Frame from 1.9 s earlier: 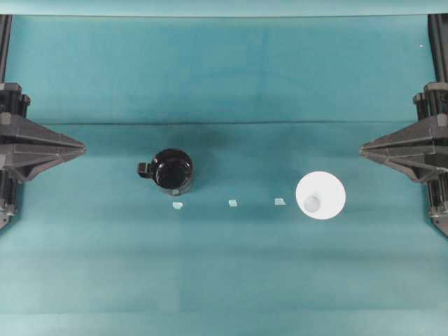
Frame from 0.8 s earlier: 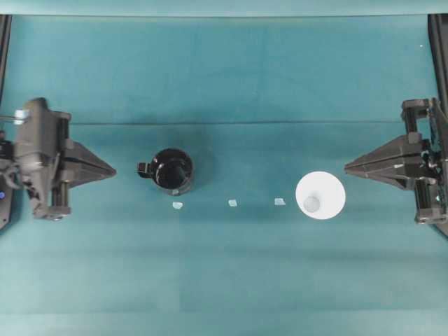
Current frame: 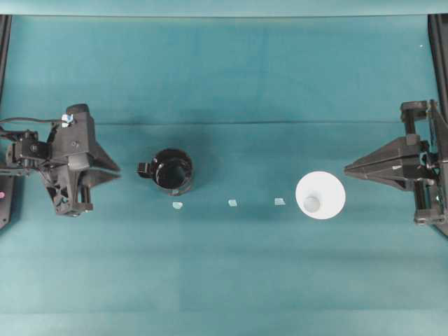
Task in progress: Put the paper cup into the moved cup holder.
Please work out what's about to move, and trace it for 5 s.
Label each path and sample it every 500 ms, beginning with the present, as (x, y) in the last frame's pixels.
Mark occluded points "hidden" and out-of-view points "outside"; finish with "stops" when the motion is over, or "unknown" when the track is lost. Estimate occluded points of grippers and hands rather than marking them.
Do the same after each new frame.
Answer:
black cup holder with handle: (170, 171) (170, 171) (170, 171) (170, 171) (173, 170) (183, 169) (217, 173) (240, 187) (232, 189) (228, 192) (230, 193)
robot's left gripper: (110, 170) (112, 172) (131, 171) (140, 167) (141, 167) (148, 165) (186, 174) (209, 183) (197, 187) (196, 188) (200, 189)

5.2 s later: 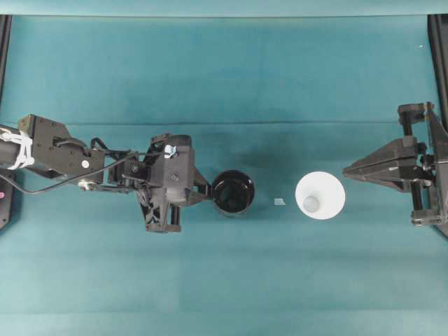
white paper cup: (321, 195) (321, 195) (321, 195) (321, 195) (321, 195) (321, 195) (321, 195) (321, 195) (321, 195) (321, 194) (298, 157)
robot's left gripper: (200, 190) (202, 189) (203, 188) (177, 181) (167, 180) stops
robot's right gripper: (362, 169) (362, 169) (362, 170) (362, 170) (363, 171) (364, 166) (344, 164) (322, 173) (326, 175) (330, 176) (312, 138)

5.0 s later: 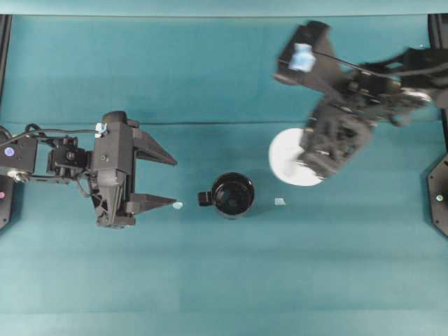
black cup holder with handle: (230, 196) (230, 196) (230, 196) (231, 196) (231, 197) (234, 194) (237, 192) stops
white paper cup: (298, 157) (251, 167) (231, 192) (235, 194) (234, 195) (237, 191) (240, 188) stops
robot's right gripper: (312, 138) (251, 148) (240, 171) (244, 173) (244, 175) (245, 177) (243, 173) (243, 180) (260, 176) (286, 168) (301, 167)

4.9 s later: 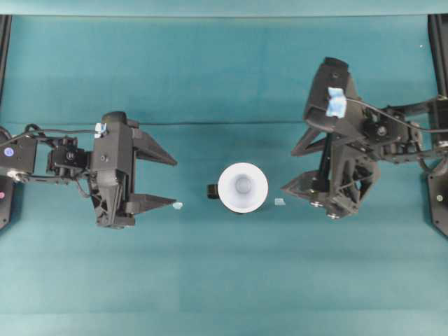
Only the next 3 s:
robot's right gripper: (299, 167) (311, 169) (318, 171) stops

